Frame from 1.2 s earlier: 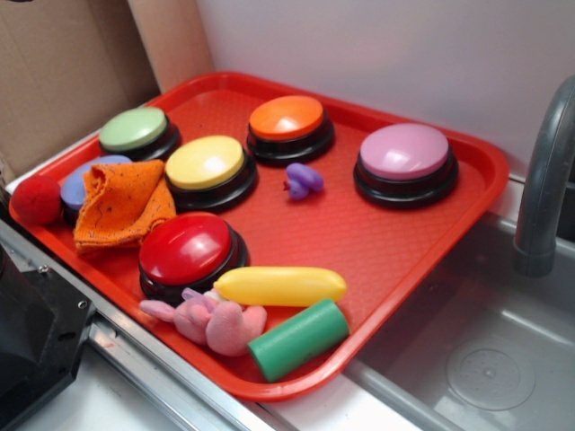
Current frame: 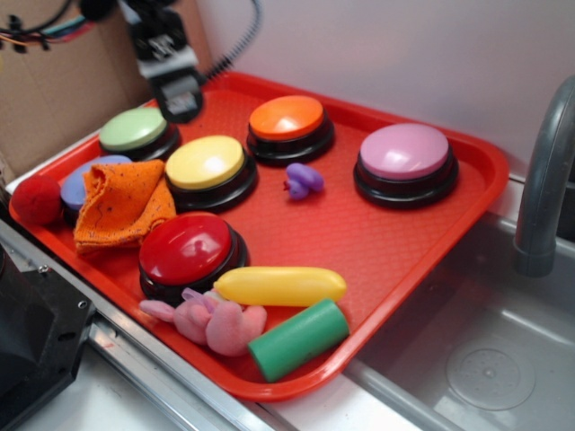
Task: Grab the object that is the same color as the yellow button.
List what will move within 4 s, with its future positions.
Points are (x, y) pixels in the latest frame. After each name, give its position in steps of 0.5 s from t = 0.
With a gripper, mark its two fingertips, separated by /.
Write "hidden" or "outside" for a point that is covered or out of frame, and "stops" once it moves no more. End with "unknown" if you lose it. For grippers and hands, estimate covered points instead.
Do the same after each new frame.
yellow toy banana: (280, 286) (280, 286) (280, 286) (278, 283) (278, 278) (282, 270) (279, 218) (226, 105) (178, 39)
green cylinder: (299, 339) (299, 339) (299, 339) (301, 339) (305, 338) (314, 333) (318, 330) stops
robot gripper: (183, 119)/(180, 86) (245, 198)/(244, 149) (268, 275)/(269, 215) (272, 317)/(275, 254) (272, 325)/(277, 267) (277, 317)/(281, 270) (280, 263)/(279, 227) (241, 143)/(228, 117) (202, 71)/(180, 51)

